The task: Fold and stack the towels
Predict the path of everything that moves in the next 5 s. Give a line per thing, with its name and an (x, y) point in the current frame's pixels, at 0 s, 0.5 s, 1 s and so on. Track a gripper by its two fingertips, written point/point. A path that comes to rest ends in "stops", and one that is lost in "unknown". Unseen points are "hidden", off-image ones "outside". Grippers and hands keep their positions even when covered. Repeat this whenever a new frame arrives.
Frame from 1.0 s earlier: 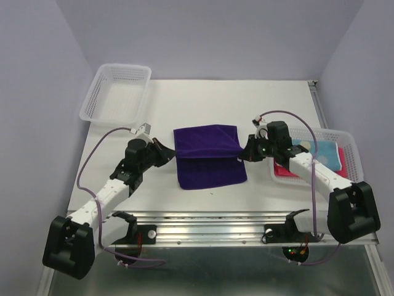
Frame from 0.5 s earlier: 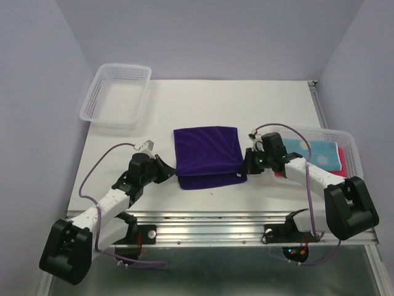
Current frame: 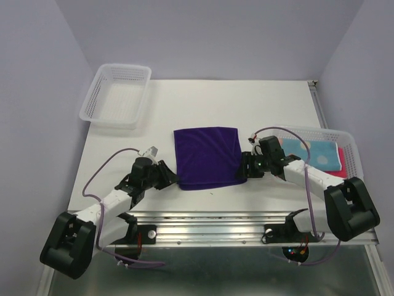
purple towel: (209, 158) (209, 158) (209, 158) (209, 158) (209, 158) (212, 155) (213, 157) (214, 161) (215, 165) (215, 167) (216, 168)
robot's left gripper: (175, 179)/(180, 177) (169, 168)/(184, 161) (169, 135)/(183, 129) (172, 132)/(181, 128) (178, 130)/(178, 130) (177, 130)/(177, 130) (178, 132)/(178, 132) (180, 146)/(180, 146) (182, 164)/(182, 164) (186, 174)/(186, 174) (173, 177)/(189, 172)
robot's right gripper: (233, 176)/(241, 176) (228, 162)/(243, 160) (225, 130)/(242, 130) (230, 133)/(240, 132) (235, 131)/(236, 131) (236, 123)/(236, 123) (236, 129)/(236, 129) (241, 137)/(241, 137) (244, 153)/(244, 153) (245, 167)/(245, 167) (235, 166)/(252, 167)

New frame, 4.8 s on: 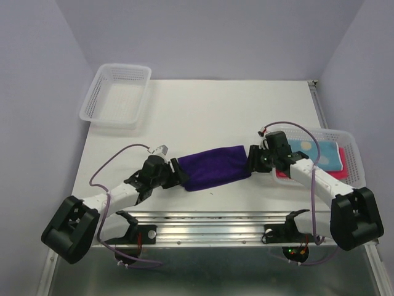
purple towel: (215, 168) (216, 168) (216, 168) (225, 162) (235, 155) (266, 147) (283, 141) (291, 141) (298, 146) (306, 150) (309, 150)
robot's left gripper: (178, 180)/(189, 176) (169, 169)/(186, 164) (167, 170)/(184, 164) (167, 169)/(184, 164) (166, 167)/(184, 162) (166, 166)/(183, 162) (167, 165)/(184, 160) (168, 164)/(184, 160) (171, 164)/(187, 161) stops
robot's right gripper: (241, 169)/(250, 169) (229, 152)/(246, 152) (233, 161)/(248, 160) (235, 163)/(236, 163) (255, 141)/(255, 141) (283, 132)/(284, 132) (305, 123)/(305, 123) (320, 134)/(320, 134) (329, 145)/(329, 145) (337, 144)/(337, 144) (341, 140)/(346, 140)

